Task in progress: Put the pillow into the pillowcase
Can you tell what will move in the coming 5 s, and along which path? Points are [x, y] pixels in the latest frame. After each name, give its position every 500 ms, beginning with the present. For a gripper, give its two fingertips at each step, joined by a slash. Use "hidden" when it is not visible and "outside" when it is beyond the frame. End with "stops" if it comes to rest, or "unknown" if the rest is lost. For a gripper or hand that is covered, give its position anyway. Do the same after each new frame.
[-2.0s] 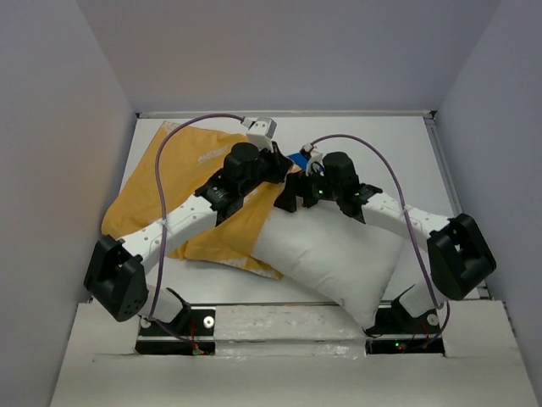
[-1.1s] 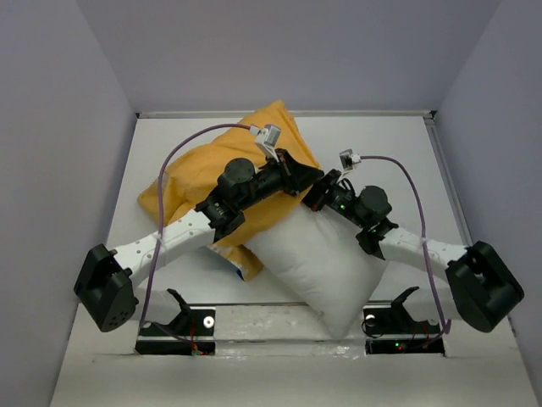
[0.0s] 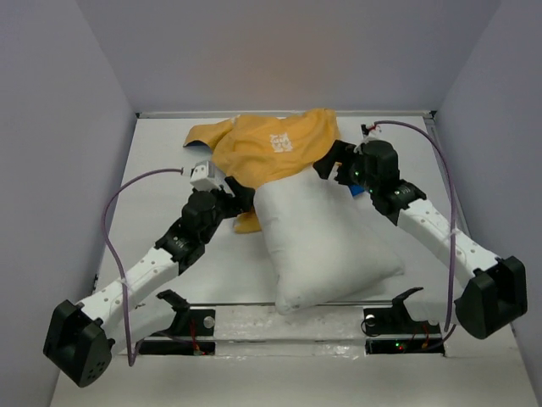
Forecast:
white pillow: [315, 229] [315, 229] [312, 220] [312, 213] [313, 211] [316, 198] [305, 184] [305, 175] [309, 210] [310, 207] [311, 205]
yellow and blue pillowcase: [269, 153] [269, 153] [275, 149] [272, 144] [271, 143] [255, 146] [221, 159] [219, 175] [224, 197] stops
robot's left gripper: [233, 194]/[254, 189] [222, 211]/[242, 203] [249, 203]/[249, 203] [234, 193]/[253, 188] [243, 190]/[258, 188] [277, 204]/[277, 204] [289, 204]/[289, 204] [308, 215]/[309, 216] [259, 145]/[281, 150] [259, 164]/[282, 169] [262, 153]/[276, 158]
robot's right gripper: [313, 165]/[335, 169] [262, 204]/[288, 192] [275, 194]/[276, 194] [295, 168]/[295, 168] [293, 175]/[294, 175] [302, 155]/[303, 155] [271, 149]/[272, 149] [270, 146]/[271, 146] [252, 203]/[270, 201] [307, 179]/[329, 177] [308, 165]/[329, 164]

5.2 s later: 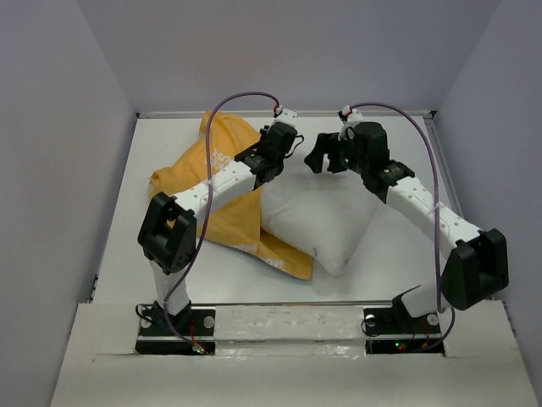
white pillow: [312, 203] [309, 206] [299, 207] [302, 185] [316, 201] [348, 221] [347, 235] [343, 239] [340, 231] [357, 197] [360, 191]
yellow and blue pillowcase: [220, 195] [221, 193] [227, 176] [243, 135] [242, 164] [259, 188] [261, 190] [257, 199] [260, 198] [277, 157] [275, 154]
robot's left gripper: [263, 149]/[268, 151] [275, 140]/[275, 140] [303, 147]/[303, 147] [329, 173]/[329, 173] [325, 152]/[325, 152] [346, 190]/[346, 190] [340, 179]/[340, 179] [342, 158]/[342, 158] [340, 176]/[340, 176] [353, 191]/[353, 191] [293, 188]/[315, 196]
robot's right gripper: [305, 159]/[326, 156] [290, 166]/[304, 158] [281, 178]/[281, 178] [309, 132]/[309, 132] [316, 152]/[316, 152] [328, 172]/[328, 172] [321, 171]/[343, 175] [306, 192]/[326, 189] [315, 175]/[315, 175] [337, 144]/[337, 144] [334, 131]/[357, 141]

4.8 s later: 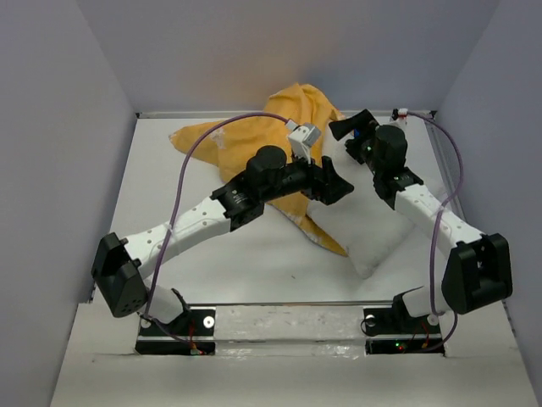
white pillow: [360, 193] [360, 188] [360, 188] [349, 188] [339, 188] [335, 184] [317, 180] [279, 170] [275, 174] [278, 189] [279, 193]
yellow and blue pillowcase: [273, 154] [278, 153] [278, 153] [269, 153] [261, 154] [254, 161] [240, 155] [221, 136] [235, 131] [296, 136] [295, 137]
robot's left gripper: [331, 175]/[352, 186] [274, 219]/[294, 222] [298, 205]/[317, 207] [306, 205]/[306, 205] [307, 208]/[307, 208] [277, 199]/[287, 200] [250, 196]/[270, 197] [223, 205]/[242, 196] [239, 183]/[256, 177] [221, 183]/[242, 176] [272, 173]/[301, 177]
robot's right gripper: [332, 123]/[347, 139] [345, 166]/[369, 169] [324, 207]/[351, 200] [325, 195]/[325, 195] [304, 185]/[304, 185] [311, 174]/[311, 174] [273, 179]/[287, 182] [331, 122]/[356, 126] [312, 188]/[312, 188] [297, 209]/[309, 207] [330, 175]/[347, 175]

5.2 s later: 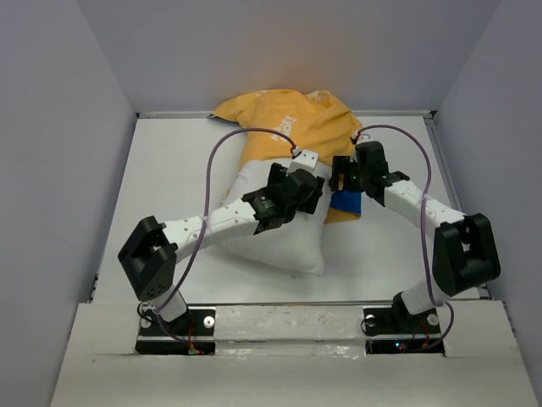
white pillow: [279, 195] [282, 194] [286, 186] [285, 178] [292, 179] [301, 183] [307, 185] [308, 183] [305, 177] [286, 176] [286, 176]
yellow and blue pillowcase: [295, 137] [295, 137] [299, 136] [340, 150] [368, 162] [372, 163] [371, 161] [355, 155] [300, 137] [269, 136] [269, 136]
robot's left gripper: [281, 186]/[308, 195] [293, 187]/[308, 193] [305, 177]/[305, 177] [292, 154]/[292, 154] [291, 158]/[291, 158] [296, 172]/[314, 170] [219, 180]/[244, 172] [257, 201]/[257, 201] [293, 234]/[311, 239] [222, 187]/[239, 182] [216, 220]/[232, 211]
robot's right gripper: [332, 182]/[354, 182] [343, 167]/[353, 167] [318, 182]/[318, 182] [314, 209]/[314, 209] [294, 222]/[295, 222] [304, 230]/[323, 226] [325, 213]/[348, 214] [330, 195]/[330, 195] [324, 169]/[329, 168] [326, 166]/[338, 166] [334, 163]/[346, 163]

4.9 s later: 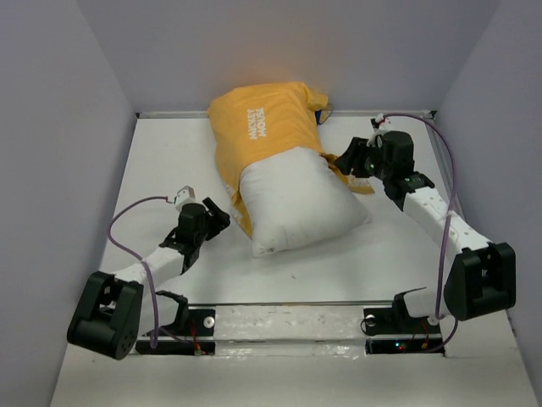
white pillow: [286, 176] [286, 176] [285, 176] [276, 177] [267, 178] [267, 178] [270, 179] [282, 132] [290, 70] [305, 75] [294, 75]
yellow and blue pillowcase: [269, 136] [269, 136] [269, 136] [270, 136] [271, 136] [271, 136] [269, 140] [277, 166] [275, 143] [279, 162] [274, 174]
robot's left gripper: [212, 224]/[228, 215] [230, 199]/[238, 195] [231, 191]/[231, 191] [220, 185]/[220, 185] [214, 178]/[214, 178] [215, 179]/[215, 179] [220, 178]/[220, 178] [203, 121]/[203, 121] [193, 71]/[193, 71] [175, 46]/[175, 46] [172, 34]/[172, 34]
robot's right gripper: [333, 162]/[345, 163] [343, 162]/[357, 164] [341, 161]/[358, 162] [331, 186]/[331, 186] [324, 186]/[336, 187] [315, 198]/[329, 198] [309, 195]/[309, 195] [338, 129]/[338, 129] [345, 87]/[345, 87] [376, 57]/[376, 57] [361, 57]/[361, 57]

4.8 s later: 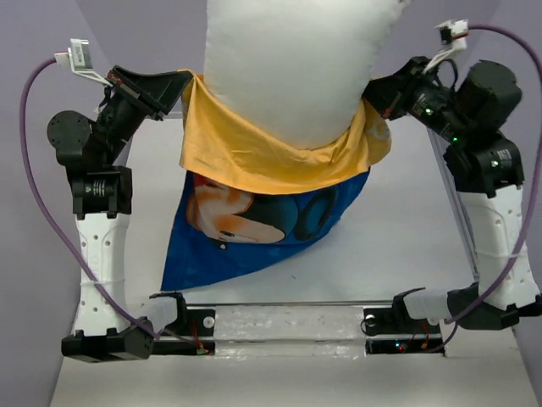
white pillow: [292, 81] [297, 67] [299, 71] [295, 89] [285, 89] [280, 102] [281, 129] [279, 131] [283, 125] [284, 118] [288, 94]
yellow and blue pillowcase: [273, 182] [277, 161] [279, 159] [281, 167] [280, 162] [277, 168] [282, 166] [281, 147] [288, 135] [285, 132] [287, 111]
robot's left gripper: [186, 68]/[186, 68] [150, 89]/[150, 89] [174, 89]/[174, 89] [139, 25]/[139, 25] [167, 48]/[167, 48] [157, 49]/[157, 49] [163, 63]/[163, 63] [175, 72]/[175, 72] [184, 63]/[184, 63] [186, 84]/[186, 84] [174, 36]/[174, 36]
robot's right gripper: [360, 80]/[360, 80] [422, 73]/[422, 73] [371, 88]/[371, 88] [415, 43]/[415, 43] [374, 41]/[374, 41] [391, 35]/[391, 35] [407, 55]/[407, 55] [394, 72]/[394, 72] [408, 72]/[408, 72] [394, 74]/[394, 74] [399, 38]/[399, 38]

